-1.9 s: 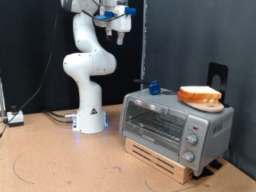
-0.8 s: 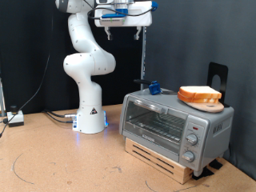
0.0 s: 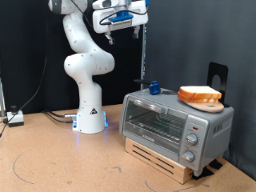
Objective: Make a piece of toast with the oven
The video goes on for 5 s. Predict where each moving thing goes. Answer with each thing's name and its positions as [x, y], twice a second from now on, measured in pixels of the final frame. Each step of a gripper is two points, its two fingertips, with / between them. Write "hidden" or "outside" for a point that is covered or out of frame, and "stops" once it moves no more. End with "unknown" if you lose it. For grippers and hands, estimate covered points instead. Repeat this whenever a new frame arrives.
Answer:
glass oven door with grey handle: [153, 124] [153, 124] [153, 124] [153, 124] [153, 124] [153, 124] [152, 125] [150, 127] [147, 130] [142, 138] [136, 151]
gripper: [114, 44]/[133, 39] [118, 49]/[135, 41] [121, 68]/[139, 60] [126, 79]/[144, 71] [126, 85]/[141, 75] [123, 102]/[138, 93] [123, 108]/[139, 100] [118, 112]/[136, 104] [112, 116]/[130, 109] [104, 120]/[124, 113] [97, 124]/[118, 117]

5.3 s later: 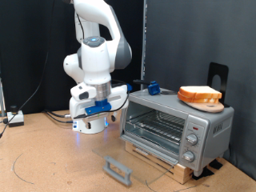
gripper: [91, 127]/[112, 121] [83, 130]/[105, 124] [98, 112]/[116, 98] [100, 93]/[117, 79] [119, 85]/[127, 68] [135, 69]/[132, 56] [138, 64]/[132, 53] [138, 53]/[132, 47] [135, 57]/[131, 50] [142, 64]/[137, 60] [145, 68]/[139, 63]

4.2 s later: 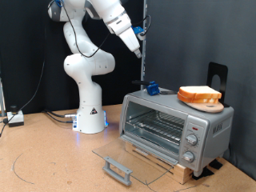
gripper: [140, 56]/[136, 51] [143, 69]/[138, 64] [146, 71]/[140, 66] [149, 79]/[143, 73] [150, 82]/[144, 77] [153, 87]/[147, 81] [156, 91]/[150, 85] [158, 91]/[152, 86] [157, 90]/[153, 87] [156, 91]/[153, 87] [157, 93]/[152, 87]

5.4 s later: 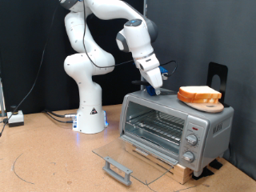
spatula with blue grip block: [154, 88] [154, 88] [153, 88] [153, 80] [147, 75] [137, 72] [123, 71] [121, 75] [126, 80] [135, 85] [143, 88]
gripper: [157, 93]/[151, 87] [157, 92]/[151, 86] [153, 91]/[150, 88] [152, 86]/[150, 83] [150, 73]/[147, 70] [141, 72]/[140, 69] [120, 75]/[121, 73] [115, 77]/[116, 75] [123, 83]/[123, 81] [132, 90]/[132, 87] [141, 92]/[141, 89]

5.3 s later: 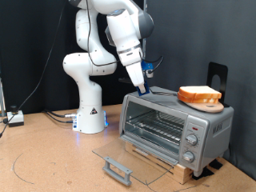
spatula with blue grip block: [146, 88] [149, 87] [150, 88] [151, 88] [154, 89] [157, 90] [164, 91] [172, 90] [173, 88] [173, 86] [163, 85]
slice of bread: [200, 92] [200, 92] [200, 92] [200, 92] [200, 93] [202, 93] [202, 93] [204, 92] [202, 88] [199, 84] [190, 83]
gripper: [143, 91]/[143, 88] [146, 89]/[146, 87] [147, 90]/[146, 87] [148, 90]/[147, 87] [151, 90]/[150, 87] [154, 92]/[153, 90] [161, 93]/[160, 90] [169, 92]/[167, 90] [175, 92]/[174, 89] [168, 88]/[166, 85] [159, 88]/[158, 85]

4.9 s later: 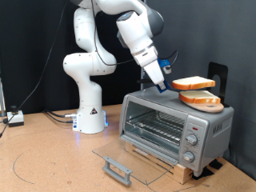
spatula with blue grip block: [167, 85] [148, 86] [127, 85] [107, 85] [96, 91] [95, 108] [102, 122] [115, 126] [127, 124] [132, 124] [126, 126]
slice of bread: [193, 83] [175, 84] [155, 84] [134, 84] [123, 91] [122, 108] [129, 122] [141, 126] [150, 125] [155, 126] [155, 128]
gripper: [163, 88]/[162, 85] [144, 88]/[143, 85] [123, 89]/[124, 85] [99, 90]/[100, 86] [92, 92]/[94, 88] [89, 113]/[90, 108] [97, 127]/[96, 122] [113, 130]/[111, 125] [124, 128]/[121, 123] [129, 126]/[125, 123] [124, 128]/[120, 125]

